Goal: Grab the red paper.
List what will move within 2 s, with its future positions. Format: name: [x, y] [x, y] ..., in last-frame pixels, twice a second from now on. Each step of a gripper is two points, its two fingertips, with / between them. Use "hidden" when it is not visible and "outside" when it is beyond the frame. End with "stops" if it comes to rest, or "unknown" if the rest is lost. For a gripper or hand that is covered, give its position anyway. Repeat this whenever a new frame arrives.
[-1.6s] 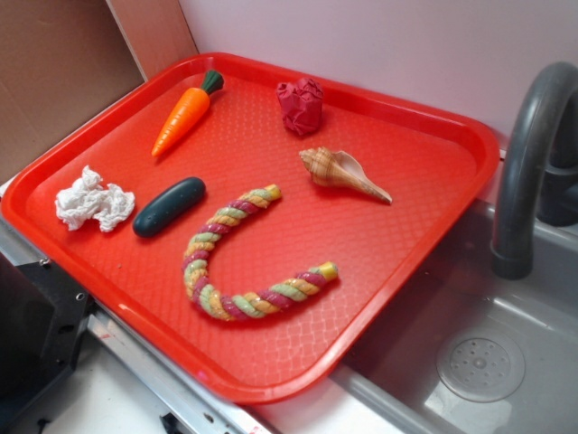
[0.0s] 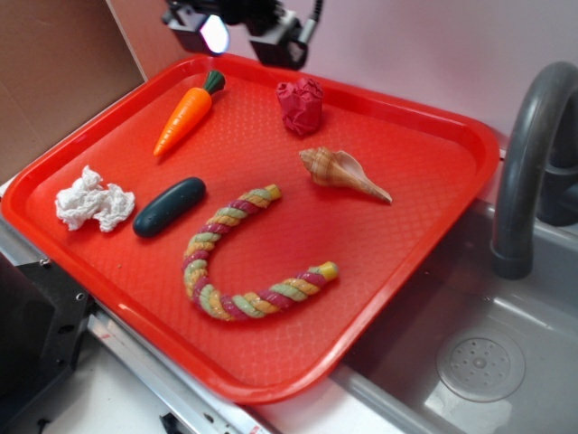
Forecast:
crumpled red paper: [300, 106] [300, 106] [300, 106] [280, 97] [219, 51]
robot's right gripper: [226, 50]/[289, 60] [270, 72]/[328, 83] [278, 87]/[333, 101] [296, 111]/[339, 119] [227, 61]/[266, 69]

